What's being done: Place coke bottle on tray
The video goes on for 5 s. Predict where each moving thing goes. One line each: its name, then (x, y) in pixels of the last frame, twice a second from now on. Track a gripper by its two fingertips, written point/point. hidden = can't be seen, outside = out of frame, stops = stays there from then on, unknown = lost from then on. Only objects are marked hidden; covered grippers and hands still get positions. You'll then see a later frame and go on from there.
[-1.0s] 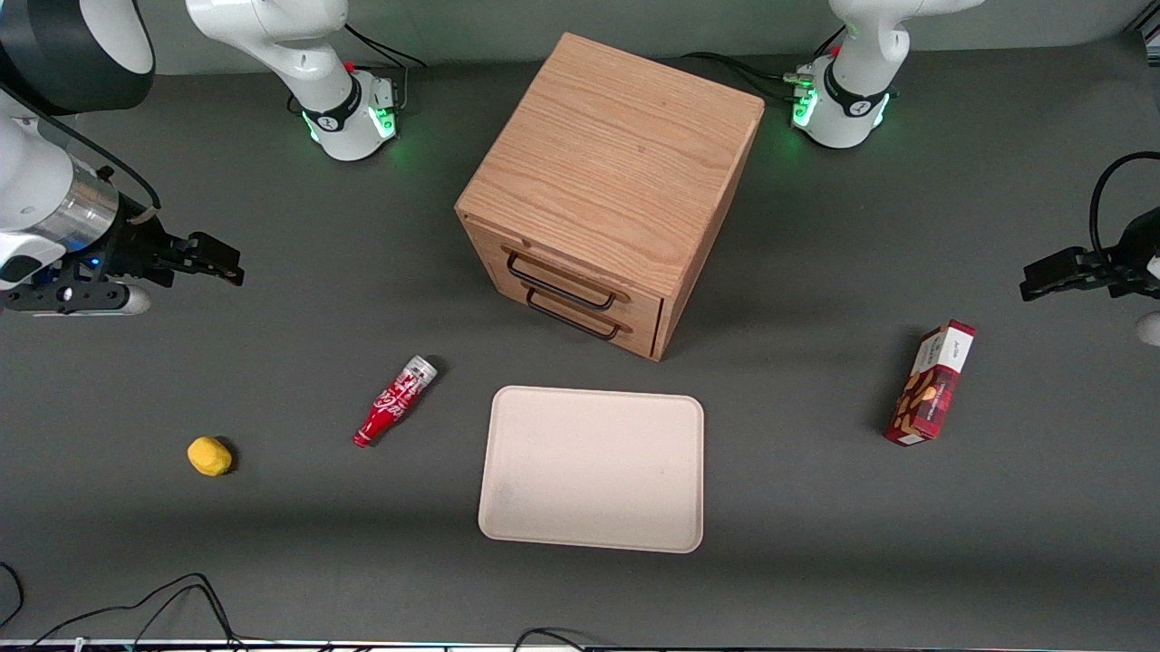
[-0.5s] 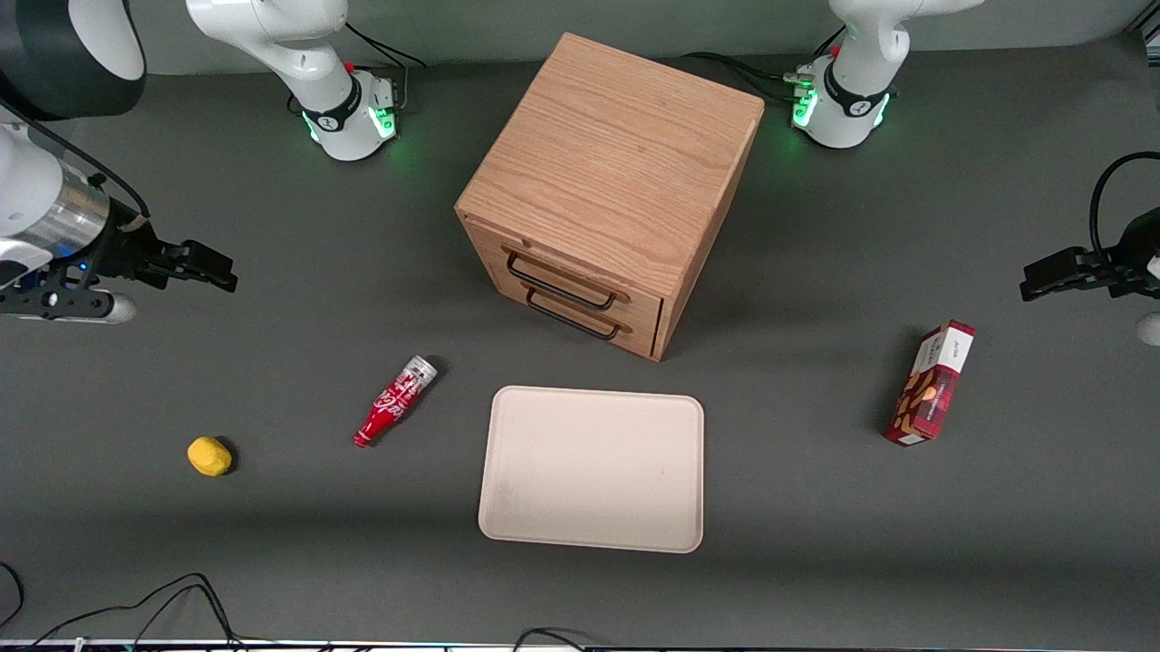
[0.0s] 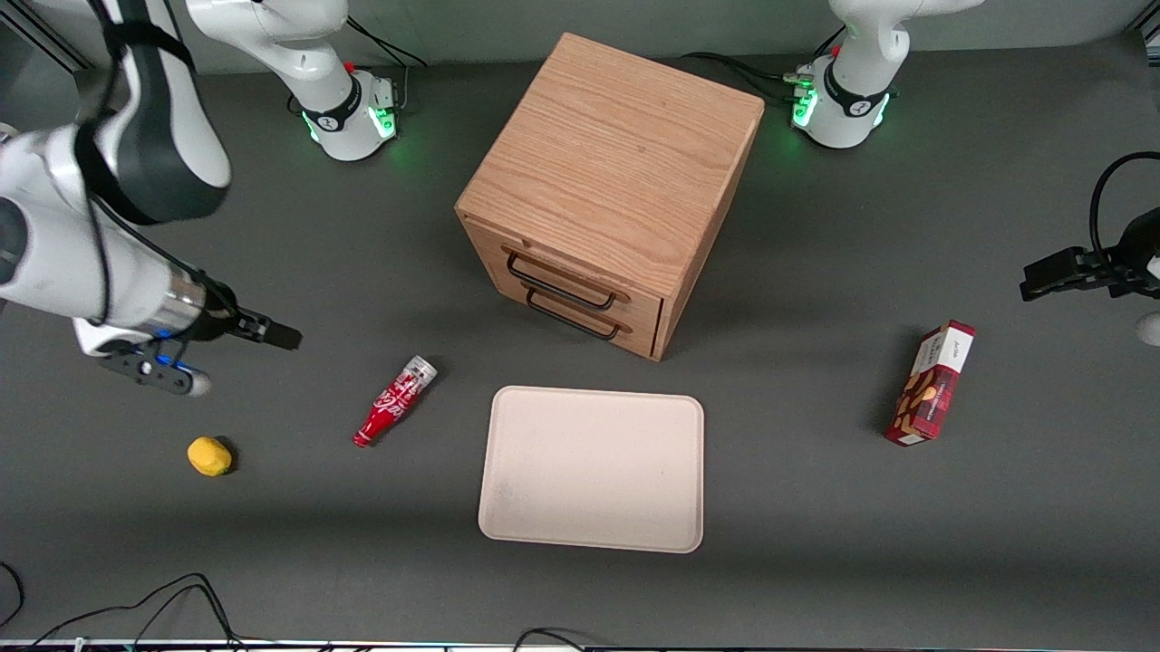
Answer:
red coke bottle: (397, 400) (397, 400) (397, 400) (397, 400) (397, 400) (398, 402) (398, 403) (391, 405) (335, 385) (280, 364) (376, 408)
gripper: (244, 322)/(296, 340) (333, 351)/(370, 380) (368, 375)/(399, 406) (385, 384)/(413, 416) (387, 386)/(415, 418) (387, 386)/(414, 418) (393, 395)/(410, 414) (387, 397)/(404, 416) (329, 374)/(350, 396) (270, 348)/(296, 372) (364, 395)/(393, 415)

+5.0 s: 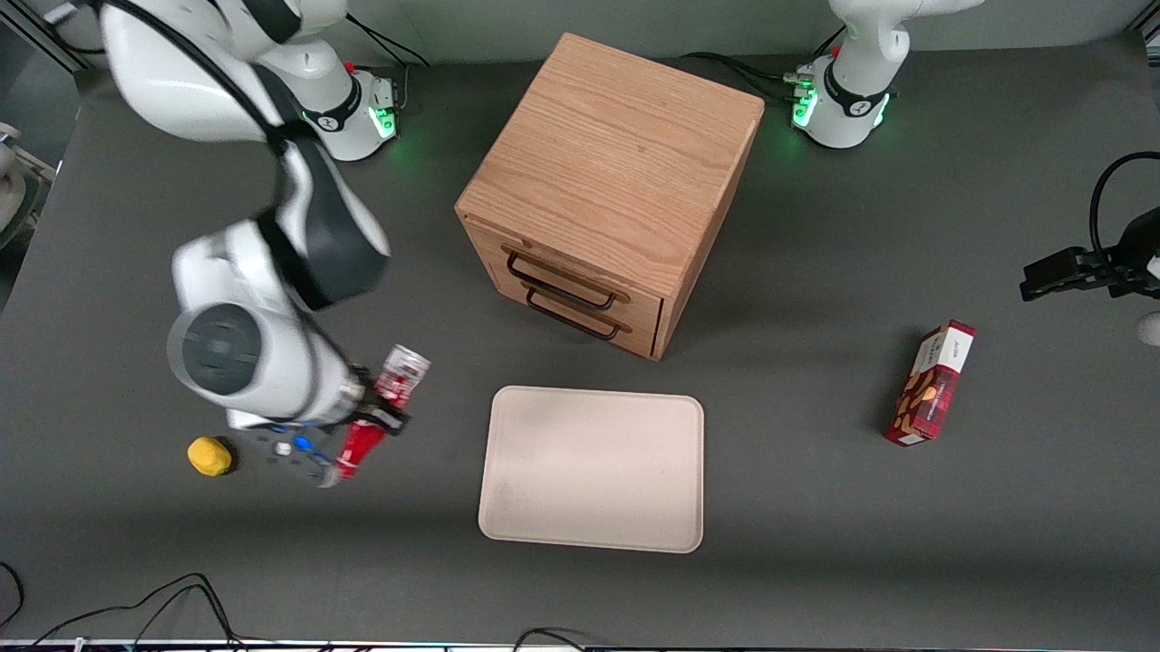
red coke bottle: (382, 411) (480, 433) (487, 460) (495, 466) (513, 467) stops
gripper: (374, 398)/(403, 417) (463, 429)/(492, 441) (474, 452)/(503, 457) (483, 460)/(512, 465) (474, 460)/(523, 468) (474, 461)/(523, 468) (465, 456)/(516, 465) (416, 426)/(471, 440) (295, 351)/(354, 357) (183, 279)/(248, 283) (156, 267)/(221, 266)

